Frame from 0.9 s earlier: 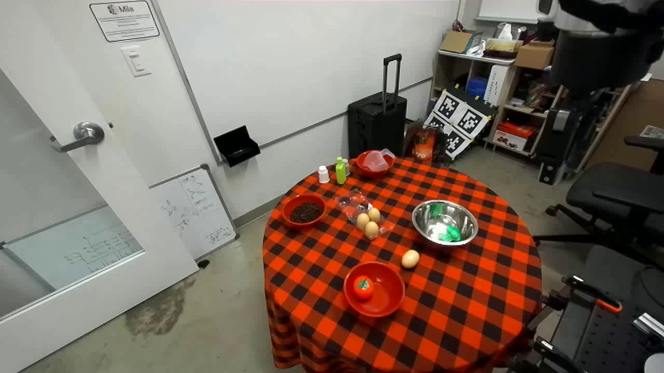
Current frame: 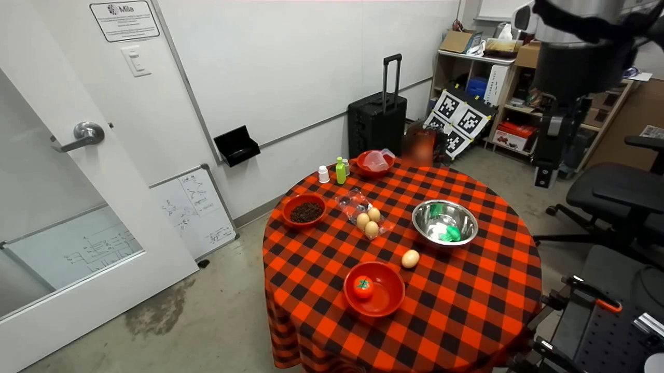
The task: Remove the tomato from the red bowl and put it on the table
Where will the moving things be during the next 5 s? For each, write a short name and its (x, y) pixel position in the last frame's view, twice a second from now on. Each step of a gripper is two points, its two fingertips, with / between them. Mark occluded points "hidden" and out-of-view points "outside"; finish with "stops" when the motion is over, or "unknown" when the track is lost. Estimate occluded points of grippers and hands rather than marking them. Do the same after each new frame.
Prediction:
gripper: (557, 149)/(540, 182) (475, 171)/(475, 202) (415, 206)/(422, 235) (387, 238)/(397, 267) (381, 264)/(391, 292) (372, 274)/(382, 302) (366, 271)/(375, 296) (361, 272)/(370, 295) (357, 275)/(366, 299) (361, 283)/(368, 300) (362, 283)/(368, 299)

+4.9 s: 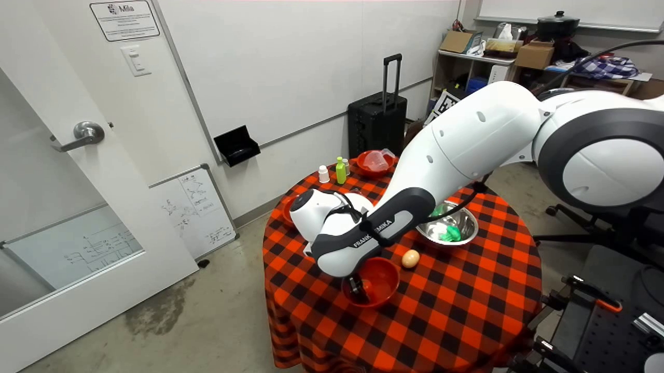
red tomato: (361, 286) (374, 276) (387, 265) (403, 258) (465, 288) (483, 293) (461, 288) (442, 290) (435, 294) stops
gripper: (362, 284)/(368, 299) (360, 273)/(364, 288) (362, 252)/(365, 269) (404, 253)/(401, 272) (471, 286)/(464, 307) (490, 288)/(480, 306) (462, 278)/(452, 295) (446, 284)/(436, 301) (439, 289)/(430, 305) (437, 290)/(428, 305) (439, 282)/(425, 304)

